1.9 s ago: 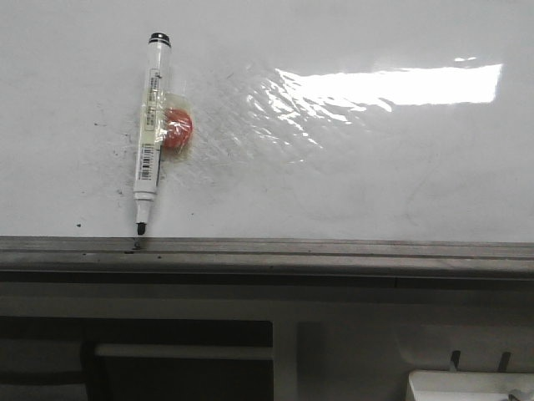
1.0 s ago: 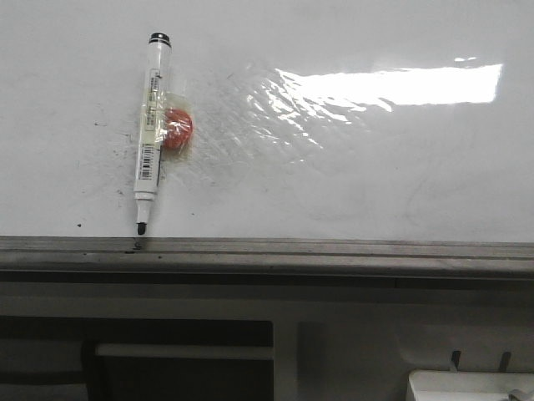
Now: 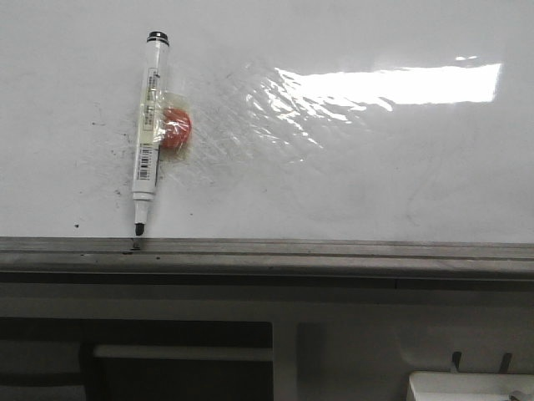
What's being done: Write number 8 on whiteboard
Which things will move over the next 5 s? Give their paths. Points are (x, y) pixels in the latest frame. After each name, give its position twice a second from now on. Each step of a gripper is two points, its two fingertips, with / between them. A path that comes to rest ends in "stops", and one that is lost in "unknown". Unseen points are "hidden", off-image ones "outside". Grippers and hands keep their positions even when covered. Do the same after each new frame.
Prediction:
white marker with red magnet: (156, 130) (156, 130) (156, 130) (156, 130) (144, 133) (210, 76) (229, 68) (234, 67) (303, 64) hidden (455, 10)
left black gripper: outside outside (73, 100)/(30, 119) (147, 167)/(92, 175) (146, 206)/(119, 202) (177, 182)/(155, 173) (186, 183)/(165, 172) (185, 183)/(165, 172) (158, 66)/(76, 70) outside outside

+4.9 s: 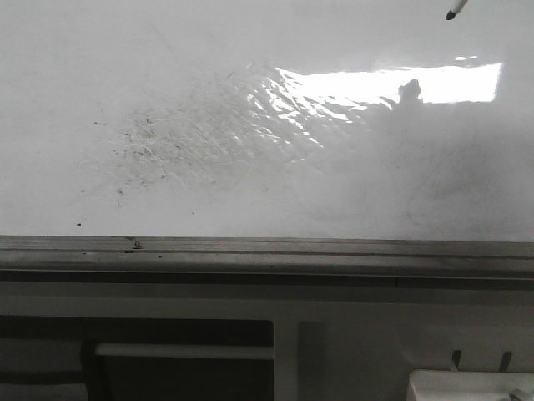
white marker with red magnet: (456, 8) (449, 15) (429, 32) (416, 49) (494, 51) (487, 42) (447, 27) hidden hidden (292, 85) (293, 85)
left black gripper: outside outside outside outside outside outside outside outside outside (33, 188)/(109, 112) (118, 175)/(156, 118)
right black gripper: outside outside outside (402, 3)/(441, 5) (492, 3)/(531, 4) outside outside outside outside outside outside

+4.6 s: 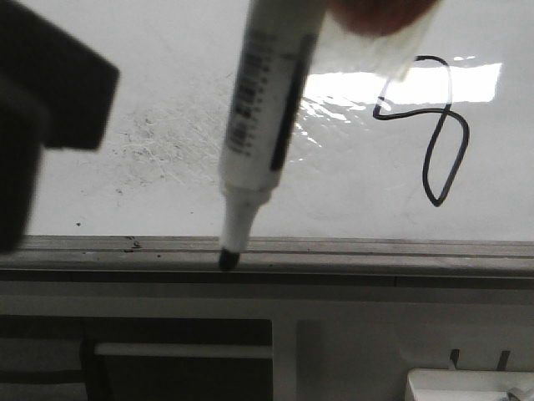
white marker with red magnet: (292, 85) (293, 85) (293, 85) (278, 86) (197, 91) (154, 93) (168, 90) (182, 88) (179, 79) (210, 91) (209, 91)
left black gripper: (33, 188)/(109, 112) (139, 172)/(167, 120) (245, 155)/(225, 127) (313, 143)/(256, 135) (227, 149)/(179, 142) (180, 150)/(139, 144) (189, 145)/(151, 139) (199, 141)/(164, 134) (194, 124)/(164, 119) (229, 135)/(198, 132) (229, 134)/(198, 131)

